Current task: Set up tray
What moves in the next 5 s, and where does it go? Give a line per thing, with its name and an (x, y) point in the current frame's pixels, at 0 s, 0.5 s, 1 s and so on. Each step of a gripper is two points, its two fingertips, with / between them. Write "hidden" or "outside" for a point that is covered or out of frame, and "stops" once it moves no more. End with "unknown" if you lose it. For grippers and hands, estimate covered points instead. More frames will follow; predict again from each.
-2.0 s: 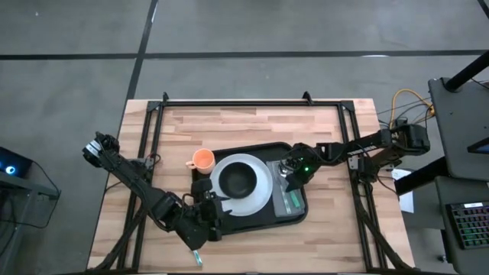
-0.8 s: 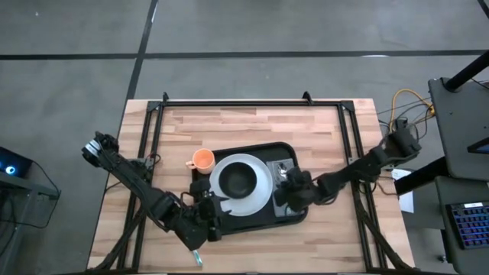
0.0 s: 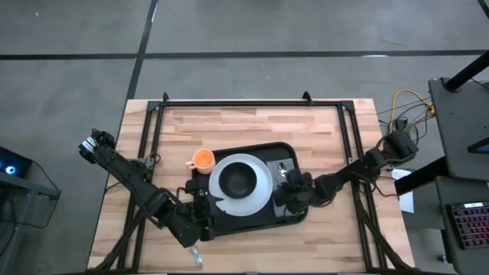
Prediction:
robot's left gripper: (224, 199)/(225, 209) (223, 199)/(225, 208) (223, 199)/(225, 208) (223, 200)/(225, 209) (221, 201)/(223, 210) (220, 202)/(221, 211) (220, 202)/(221, 211) (199, 201)/(203, 208) (190, 222)/(196, 225) (188, 233)/(194, 235) (186, 245)/(191, 248)
robot's right gripper: (278, 185)/(281, 184) (281, 191)/(284, 189) (282, 190)/(282, 190) (282, 187)/(283, 187) (282, 191)/(283, 191) (285, 191)/(286, 191) (284, 191)/(287, 190) (279, 187)/(282, 185) (279, 183)/(283, 177) (286, 181)/(290, 174) (287, 182)/(290, 175)

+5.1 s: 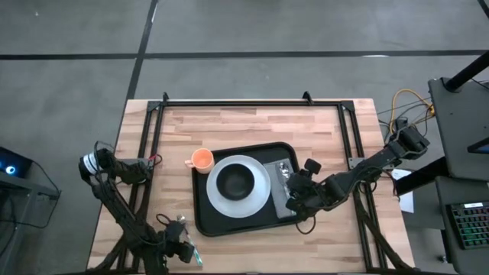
teal-handled fork: (191, 241) (192, 239) (194, 236) (195, 235) (195, 235) (195, 235) (195, 235) (195, 235) (196, 235) (206, 238) (217, 223)
robot's left gripper: (187, 247)/(192, 250) (194, 252)/(198, 254) (197, 248)/(202, 250) (183, 270)/outside (187, 245)/(184, 253) (192, 236)/(187, 243) (201, 237)/(196, 244) (203, 239)/(198, 245) (206, 241)/(201, 247) (210, 251)/(209, 252) (231, 232)/(231, 233)
robot's right gripper: (287, 182)/(290, 175) (287, 183)/(291, 176) (287, 183)/(290, 176) (287, 181)/(290, 174) (286, 183)/(289, 176) (283, 185)/(286, 178) (282, 185)/(286, 178) (282, 185)/(286, 178) (282, 185)/(286, 179) (282, 185)/(286, 179) (265, 193)/(268, 186)

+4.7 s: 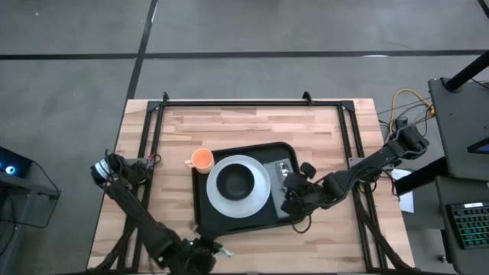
teal-handled fork: (210, 239) (222, 212) (227, 202) (236, 193) (240, 194) (238, 199) (238, 202) (241, 198) (250, 188) (260, 186) (271, 187)
robot's left gripper: (220, 248)/(220, 249) (236, 221)/(236, 221) (239, 214)/(238, 213) (246, 204)/(245, 203) (250, 206)/(249, 205) (248, 212)/(247, 212) (247, 213)/(246, 212) (246, 214)/(246, 213) (236, 196)/(233, 197) (218, 186)/(216, 192) (205, 185)/(204, 194)
robot's right gripper: (282, 187)/(286, 181) (254, 201)/(256, 193) (249, 201)/(248, 192) (245, 184)/(244, 176) (247, 185)/(243, 177) (244, 200)/(238, 192) (236, 207)/(231, 201) (234, 207)/(234, 206) (240, 195)/(240, 195) (267, 171)/(268, 171) (274, 178)/(274, 178)

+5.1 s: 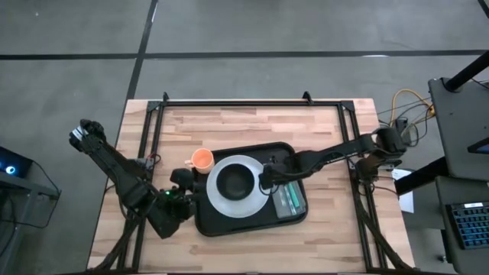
white plate: (238, 186) (238, 186) (238, 186) (238, 186) (238, 186) (238, 186) (238, 186) (238, 186) (238, 181) (238, 178) (238, 176)
black bowl: (235, 182) (235, 182) (235, 182) (235, 182) (235, 182) (235, 182) (235, 182) (235, 182) (235, 177) (235, 173) (235, 171)
orange mug: (201, 161) (201, 161) (201, 161) (201, 161) (201, 161) (201, 161) (201, 161) (201, 161) (204, 154) (206, 150) (206, 147)
robot's left gripper: (204, 185)/(203, 193) (203, 184)/(201, 192) (202, 188)/(200, 196) (201, 189)/(200, 197) (199, 186)/(198, 195) (199, 221)/(197, 231) (212, 248)/(211, 258) (214, 243)/(214, 253) (211, 231)/(212, 240) (212, 227)/(213, 236) (211, 210)/(211, 220)
robot's right gripper: (275, 178)/(275, 178) (275, 184)/(275, 183) (273, 186)/(276, 185) (274, 183)/(278, 181) (239, 230)/(240, 227) (243, 249)/(243, 244) (247, 247)/(247, 243) (251, 252)/(250, 248) (251, 252)/(251, 248) (251, 253)/(251, 248) (263, 218)/(263, 213)

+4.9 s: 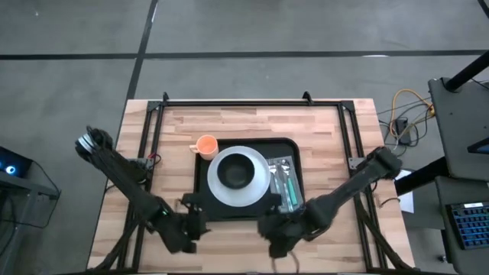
robot's left gripper: (213, 220)/(212, 230) (208, 183)/(208, 193) (193, 169)/(193, 178) (187, 165)/(186, 174) (177, 157)/(176, 166) (173, 151)/(172, 160) (180, 158)/(179, 167) (182, 160)/(181, 169) (182, 160)/(181, 170) (189, 162)/(190, 171) (186, 150)/(189, 158)
robot's right gripper: (258, 230)/(258, 225) (267, 207)/(266, 203) (287, 191)/(285, 186) (312, 199)/(309, 195) (324, 189)/(322, 186) (337, 177)/(335, 173) (342, 175)/(340, 171) (345, 175)/(343, 171) (338, 184)/(336, 180) (322, 183)/(320, 179) (311, 166)/(311, 163)

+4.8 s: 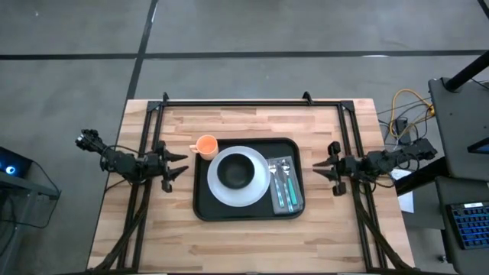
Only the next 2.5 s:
robot's left gripper: (189, 159)/(190, 167) (183, 146)/(187, 153) stops
robot's right gripper: (313, 171)/(313, 168) (312, 150)/(313, 147) stops

